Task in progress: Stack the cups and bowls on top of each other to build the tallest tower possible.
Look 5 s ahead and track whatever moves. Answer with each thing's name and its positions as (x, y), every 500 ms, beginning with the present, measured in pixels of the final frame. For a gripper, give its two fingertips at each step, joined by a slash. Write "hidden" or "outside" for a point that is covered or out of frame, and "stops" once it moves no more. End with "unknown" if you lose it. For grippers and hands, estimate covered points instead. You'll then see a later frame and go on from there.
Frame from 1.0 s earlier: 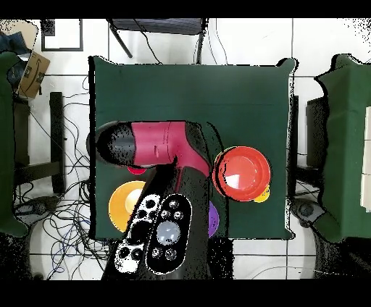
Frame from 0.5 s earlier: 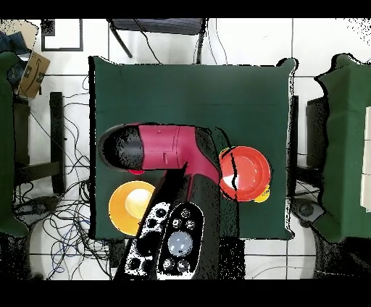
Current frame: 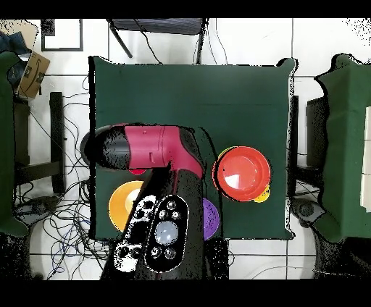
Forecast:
gripper: (154, 130)/(167, 130) (129, 140)/(141, 140) (122, 154)/(133, 154) (131, 160)/(141, 161) (135, 161)/(145, 162) (132, 161)/(142, 162) (119, 163)/(129, 165) (121, 174)/(130, 178) (134, 177)/(142, 182) (139, 178)/(146, 183) (140, 178)/(148, 184)

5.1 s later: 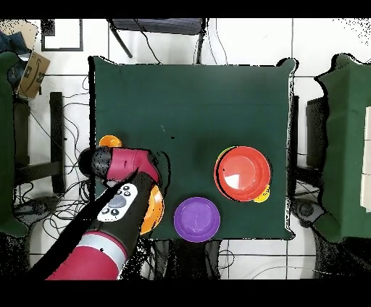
orange bowl: (137, 209) (140, 208) (144, 205) (146, 205) (147, 206) (150, 206) (150, 206) (150, 206) (158, 210) (158, 205) (148, 201)
purple bowl: (197, 219) (197, 219) (197, 219) (197, 219) (197, 219) (197, 219) (197, 219) (197, 219) (204, 221) stops
gripper: (141, 178)/(148, 184) (138, 178)/(145, 185) (131, 180)/(138, 187) (129, 182)/(137, 189) (129, 182)/(137, 189) (127, 185)/(134, 191) (124, 187)/(131, 193) (128, 189)/(136, 195) (142, 195)/(142, 195) (143, 195)/(143, 195) (128, 191)/(128, 191)

